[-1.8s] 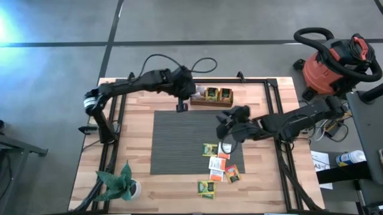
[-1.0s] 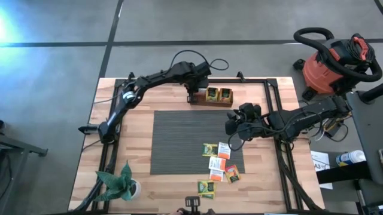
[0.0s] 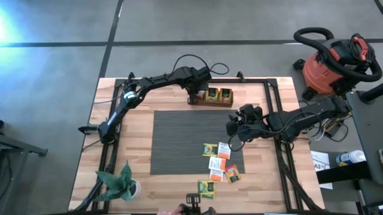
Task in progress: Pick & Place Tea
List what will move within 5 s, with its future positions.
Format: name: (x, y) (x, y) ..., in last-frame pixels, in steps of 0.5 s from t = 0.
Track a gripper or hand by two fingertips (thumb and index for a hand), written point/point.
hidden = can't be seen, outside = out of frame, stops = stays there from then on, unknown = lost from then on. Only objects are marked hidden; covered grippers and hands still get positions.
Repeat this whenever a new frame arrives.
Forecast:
robot's left gripper: (194, 90)/(194, 90) (195, 88)/(196, 90) (196, 83)/(196, 85) (197, 82)/(197, 84) (210, 98)/(210, 100) (208, 138)/(208, 139) (223, 155)/(222, 157) (225, 156)/(226, 158) (221, 157)/(222, 158) stops
robot's right gripper: (230, 116)/(236, 113) (230, 117)/(236, 114) (230, 117)/(236, 114) (230, 117)/(236, 114) (232, 128)/(238, 126) (232, 140)/(237, 139) (234, 146)/(239, 144) (232, 147)/(237, 144) (230, 146)/(234, 142) (230, 146)/(234, 142) (225, 148)/(228, 144)

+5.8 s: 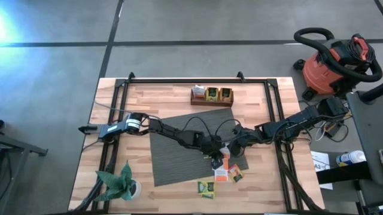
white and orange tea bag: (224, 150) (223, 149) (222, 149) (217, 140) (206, 113) (197, 91) stops
yellow-green tea bag: (209, 151) (208, 151) (206, 150) (203, 150) stops
robot's left gripper: (221, 155)/(222, 157) (221, 155)/(221, 157) (221, 154)/(222, 156) (211, 145)/(212, 147) (187, 130)/(189, 131) (173, 114)/(174, 115) (168, 103)/(169, 104) (168, 96)/(170, 97) (171, 96)/(172, 96) stops
robot's right gripper: (227, 147)/(230, 143) (226, 148)/(229, 145) (227, 145)/(227, 145) (217, 135)/(217, 135) (209, 110)/(209, 110) (198, 92)/(198, 92) (200, 89)/(200, 89) (200, 87)/(200, 87) (200, 89)/(200, 89) stops

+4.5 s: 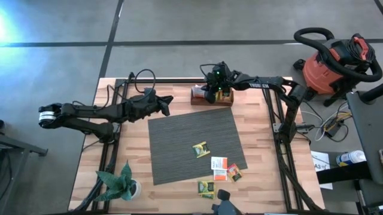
robot's left gripper: (172, 96)/(173, 97) (172, 96)/(173, 97) (174, 99)/(175, 100) (174, 100)/(175, 100) (176, 107)/(177, 108) (191, 125)/(192, 126) (207, 155)/(208, 157) (217, 166)/(218, 168) (212, 167)/(213, 169) stops
robot's right gripper: (201, 89)/(201, 89) (201, 91)/(202, 90) (199, 86)/(200, 84) (212, 96)/(213, 94) (224, 128)/(224, 126) (227, 153)/(228, 150) (225, 158)/(226, 155) (228, 160)/(229, 156) (225, 159)/(226, 155) (226, 159)/(227, 155) (225, 161)/(226, 158)

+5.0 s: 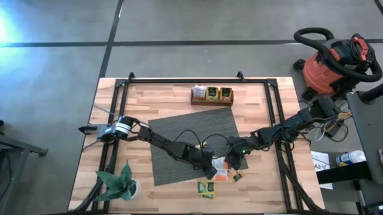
white and orange tea bag: (220, 163) (221, 163) (221, 160) (223, 125) (223, 117) (223, 113) (223, 111) (221, 110) (219, 112) (216, 117) (213, 119)
robot's left gripper: (211, 166)/(212, 168) (212, 164)/(213, 165) (214, 161)/(215, 162) (204, 130)/(206, 131) (214, 115)/(216, 116) (210, 109)/(212, 111) (214, 110)/(215, 112) (216, 110)/(218, 112) (217, 112)/(218, 113) (214, 117)/(214, 117) (209, 124)/(209, 124)
robot's right gripper: (225, 161)/(226, 158) (223, 161)/(224, 159) (223, 158)/(223, 158) (228, 126)/(228, 126) (228, 119)/(228, 119) (230, 112)/(230, 112) (228, 111)/(228, 111) (225, 112)/(225, 112) (225, 111)/(225, 111) (225, 119)/(225, 117) (228, 129)/(229, 123)

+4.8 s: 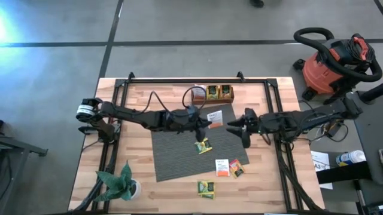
white and orange tea bag: (215, 119) (210, 119) (207, 115) (204, 107) (202, 97) (200, 93) (198, 92) (198, 91) (198, 92) (196, 93) (195, 93)
hand on the right: outside outside outside outside outside (226, 214)/(227, 210) (227, 213)/(227, 208) (227, 212)/(225, 207) (227, 212)/(226, 207) (225, 213)/(223, 208) (220, 213)/(218, 209)
robot's left gripper: (212, 121)/(212, 121) (206, 122)/(206, 122) (203, 116)/(203, 116) (202, 110)/(202, 110) (200, 96)/(200, 96) (188, 89)/(191, 92) (182, 91)/(185, 95) (176, 92)/(179, 95) stops
robot's right gripper: (227, 130)/(228, 125) (222, 120)/(222, 114) (209, 114)/(209, 108) (207, 110)/(207, 106) (206, 91)/(206, 91) (199, 88)/(199, 88) (201, 90)/(201, 90) (201, 92)/(201, 92) (203, 92)/(203, 92) (199, 92)/(199, 92) (198, 91)/(198, 91)

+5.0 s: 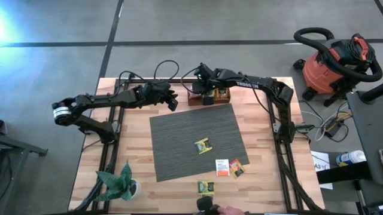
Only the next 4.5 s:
robot's left gripper: (175, 92)/(178, 95) (175, 92)/(178, 95) (175, 92)/(178, 95) (174, 95)/(177, 98) (174, 96)/(176, 98) (174, 95)/(177, 98) (174, 96)/(177, 99) (174, 97)/(177, 99) (174, 97)/(177, 99) (179, 105)/(182, 108)
robot's right gripper: (198, 91)/(198, 91) (198, 94)/(198, 94) (197, 95)/(197, 95) (193, 94)/(193, 92) (197, 92)/(197, 88) (196, 97)/(196, 94) (192, 101)/(192, 100) (189, 97)/(189, 97) (191, 99)/(191, 98) (203, 109)/(203, 108)

